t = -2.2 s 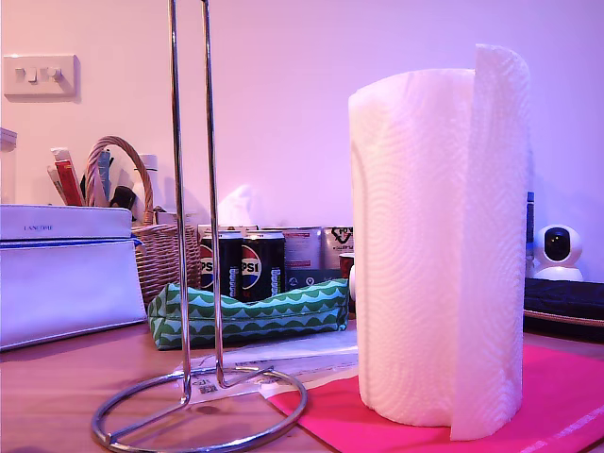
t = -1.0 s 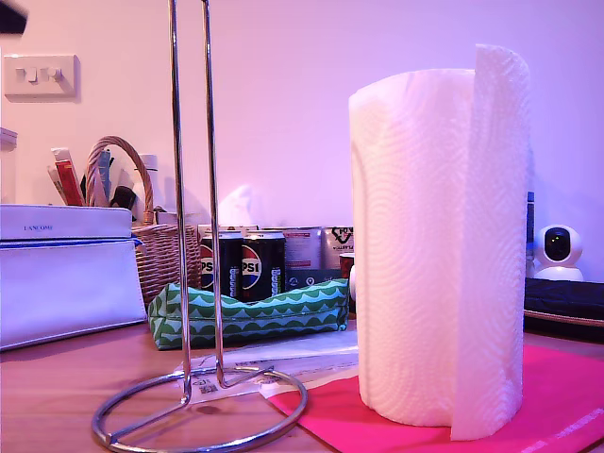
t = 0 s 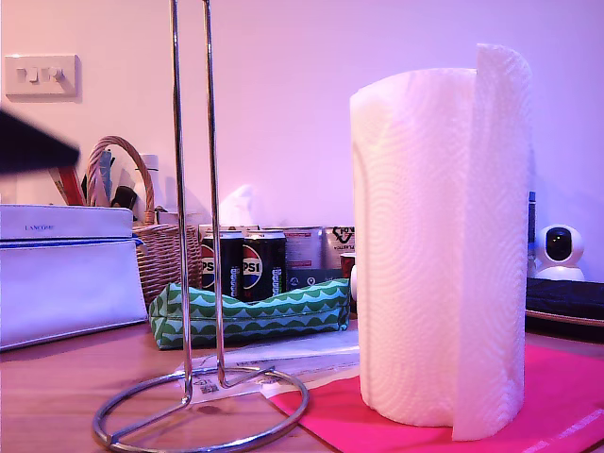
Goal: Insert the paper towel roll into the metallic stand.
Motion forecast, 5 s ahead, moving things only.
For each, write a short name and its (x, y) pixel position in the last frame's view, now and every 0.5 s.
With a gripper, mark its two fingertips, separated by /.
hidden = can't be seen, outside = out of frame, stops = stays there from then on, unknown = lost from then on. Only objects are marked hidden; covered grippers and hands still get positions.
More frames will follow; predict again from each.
chrome wire towel stand: (198, 231) (198, 231) (198, 231) (198, 231) (198, 231) (208, 221) (218, 211) (221, 188) (224, 165) (225, 158) (225, 157)
left gripper: (77, 159)/(72, 153) (131, 240)/(117, 227) (175, 287)/(153, 266) (197, 328)/(175, 304) (219, 369)/(198, 343) (209, 343)/(197, 327) (200, 316)/(196, 310) (201, 293)/(198, 288) (203, 271)/(199, 265) (205, 262)/(201, 257) (206, 260)/(202, 256)
right gripper: outside outside outside outside outside outside outside outside (598, 4)/(602, 8) (525, 17)/(533, 20) (440, 33)/(460, 54)

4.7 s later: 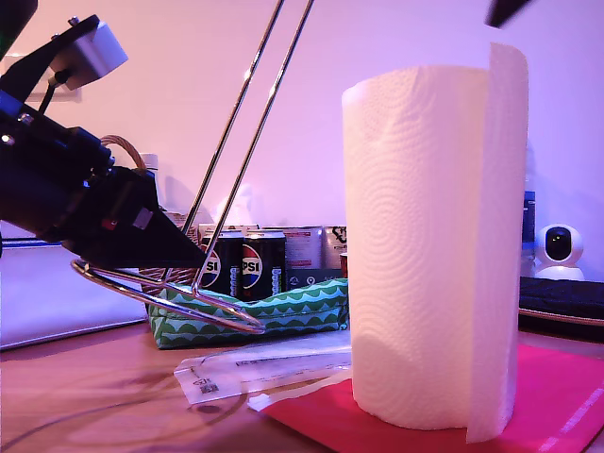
white paper towel roll: (433, 245) (433, 245) (438, 243) (451, 243) (467, 28) (557, 0) (599, 0) (570, 0) (551, 0) (568, 0) (578, 0)
chrome wire towel stand: (225, 157) (225, 157) (225, 157) (226, 159) (222, 159) (226, 168) (228, 170) (234, 168) (237, 163) (233, 145) (234, 148)
left gripper: (206, 260)/(202, 256) (206, 260)/(202, 256) (207, 260)/(203, 256) (206, 262)/(202, 258) (193, 260)/(191, 255) (178, 262)/(176, 256) (176, 261)/(174, 255) (180, 261)/(178, 255) (182, 259)/(180, 252) (177, 248)/(174, 240) (171, 245)/(168, 237)
right gripper: (489, 24)/(497, 26) (407, 40)/(435, 73) (393, 132)/(429, 127) (414, 143)/(437, 132) outside outside outside outside outside outside outside

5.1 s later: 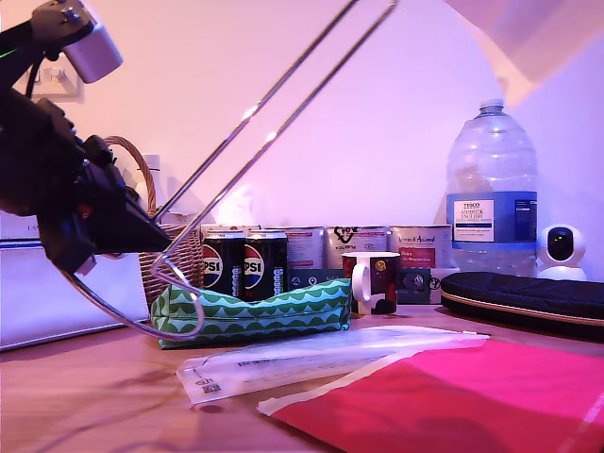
white paper towel roll: (580, 0) (595, 0) (573, 0) (551, 0) (558, 0) (567, 0) (592, 0) (602, 0) (592, 0) (537, 0) (521, 0)
chrome wire towel stand: (234, 149) (240, 120) (220, 127) (201, 135) (195, 138) (199, 146) (216, 177) (227, 177) (250, 137) (243, 109) (235, 99)
left gripper: (170, 245)/(167, 237) (176, 218)/(172, 210) (177, 221)/(174, 213) (179, 224)/(176, 217) (173, 226)/(169, 218) (165, 221)/(161, 212) (157, 218)/(153, 209) (166, 222)/(161, 214) (197, 196)/(190, 186) (196, 174)/(189, 164) (191, 163)/(185, 154)

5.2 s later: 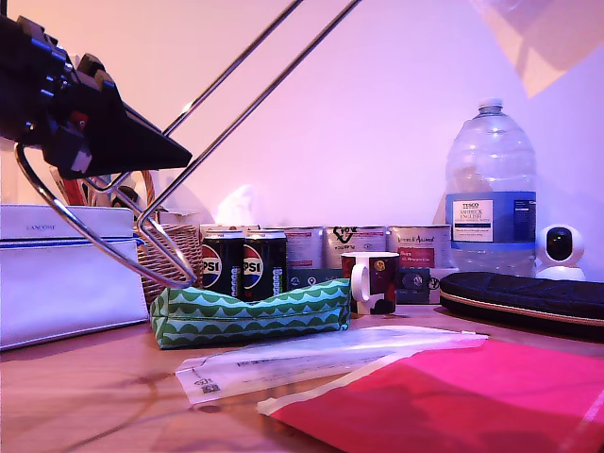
white paper towel roll: (519, 0) (495, 0) (469, 0) (439, 0) (418, 0) (391, 20) (373, 61) (363, 99) (362, 101) (376, 100) (432, 94)
chrome wire towel stand: (232, 97) (239, 87) (249, 88) (262, 107) (297, 124) (309, 168) (311, 208) (319, 227) (319, 228) (345, 223) (441, 201)
flat pink mailer bag: (464, 406) (464, 406) (464, 406) (464, 406) (464, 406) (464, 406) (464, 406) (464, 406) (463, 405) (472, 404) (515, 401)
clear plastic zip bag: (323, 362) (323, 362) (323, 362) (323, 362) (323, 362) (323, 362) (323, 362) (323, 362) (322, 362) (325, 361) (342, 359)
left gripper: (190, 160)/(184, 151) (201, 144)/(196, 136) (217, 142)/(212, 133) (239, 159)/(234, 151) (278, 184)/(272, 178) (295, 230)/(289, 223) (306, 268)/(299, 261) (320, 286)/(313, 280) (319, 289)/(309, 280) (310, 295)/(296, 283) (274, 315)/(251, 292)

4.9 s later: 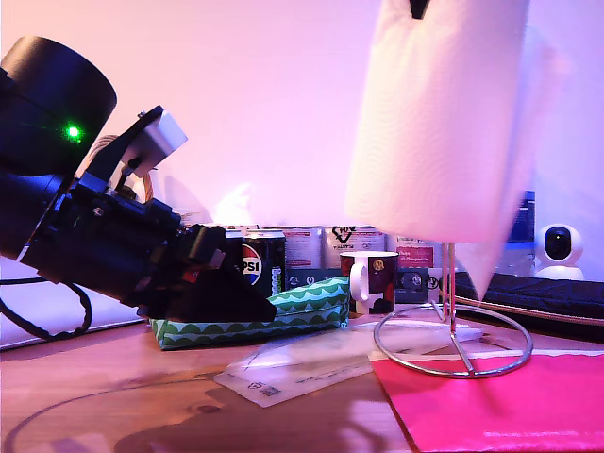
white paper towel roll: (439, 94) (401, 94) (352, 92) (328, 94) (307, 116) (295, 131) (292, 168) (277, 238) stops
chrome wire towel stand: (450, 201) (399, 203) (340, 212) (329, 216) (312, 220) (302, 223) (295, 221) stops
left gripper: (275, 314)/(251, 292) (257, 300)/(234, 280) (191, 237)/(174, 225) (181, 242)/(168, 228) (181, 247)/(168, 233) (181, 250)/(168, 236) (180, 253)/(167, 239) (179, 255)/(166, 240) (178, 246)/(164, 232) (164, 229)/(152, 216) (151, 211)/(139, 200)
right gripper: (417, 18)/(440, 13) (391, 11)/(413, 9) (359, 1)/(378, 1) outside (300, 21)/(320, 19) (296, 15)/(319, 15) (290, 8)/(325, 11) outside outside outside (438, 153)/(437, 147)

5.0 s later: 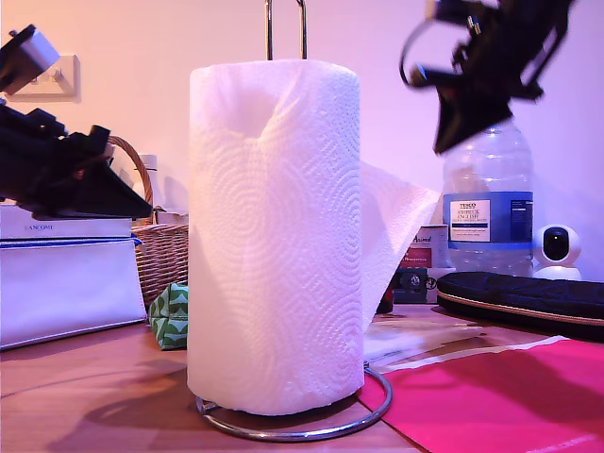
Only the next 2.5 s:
left gripper: (151, 211)/(139, 200) (134, 197)/(124, 182) (121, 163)/(109, 155) (100, 128)/(91, 119) (65, 104)/(58, 95) (16, 100)/(11, 91)
right gripper: (438, 153)/(437, 147) (502, 164)/(499, 158) (560, 126)/(557, 120) (591, 104)/(585, 95) outside outside

